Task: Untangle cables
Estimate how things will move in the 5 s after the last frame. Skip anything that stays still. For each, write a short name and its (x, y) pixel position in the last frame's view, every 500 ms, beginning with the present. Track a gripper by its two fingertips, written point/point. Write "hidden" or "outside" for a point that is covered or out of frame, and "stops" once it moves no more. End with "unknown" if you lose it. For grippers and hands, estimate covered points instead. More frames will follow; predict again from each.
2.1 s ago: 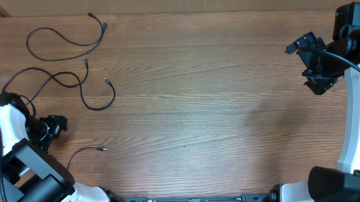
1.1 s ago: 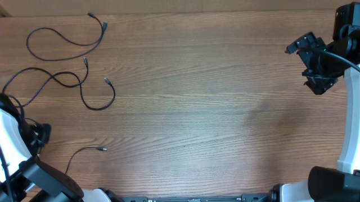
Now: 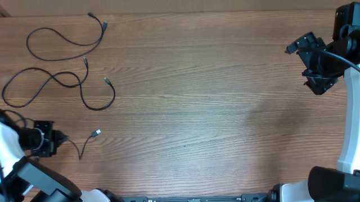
thin black USB cable: (57, 145) (47, 141) (45, 142) (46, 142) (46, 141) (46, 141) (43, 141) (35, 140) (37, 141) (40, 141) (44, 141)
robot's left gripper: (66, 137)/(66, 137) (41, 138)/(41, 138) (45, 135)/(46, 135) (62, 141)/(65, 136) (47, 123)/(62, 101) (54, 131)/(70, 109) (64, 128)/(64, 128) (24, 123)/(24, 123) (44, 131)/(44, 131) (73, 135)/(76, 133) (67, 126)/(75, 120)

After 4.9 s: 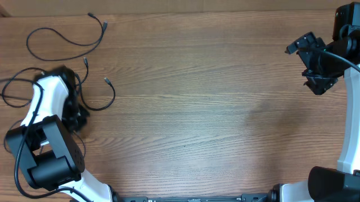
robot's left gripper: (70, 137)/(77, 133) (78, 90)/(100, 78) (63, 108)/(99, 100) (63, 111)/(100, 105) stops
robot's right gripper: (288, 54)/(306, 82) (288, 54)/(306, 82) (288, 50)/(307, 78) (274, 69)/(298, 93) (289, 123)/(318, 143) (297, 131)/(328, 154) (297, 127)/(334, 140) (276, 122)/(311, 124) (269, 115)/(300, 115) (258, 114)/(288, 110) (258, 114)/(288, 110)

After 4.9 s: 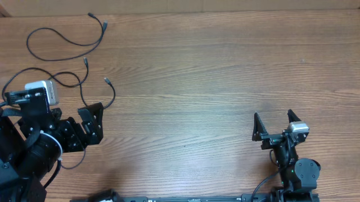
robot's left gripper: (63, 111)/(100, 105) (63, 111)/(100, 105) (63, 111)/(101, 105) (96, 111)/(131, 121) (102, 122)/(135, 137) (100, 121)/(134, 135) (102, 108)/(135, 117) (99, 112)/(131, 116) (91, 120)/(121, 117) stops

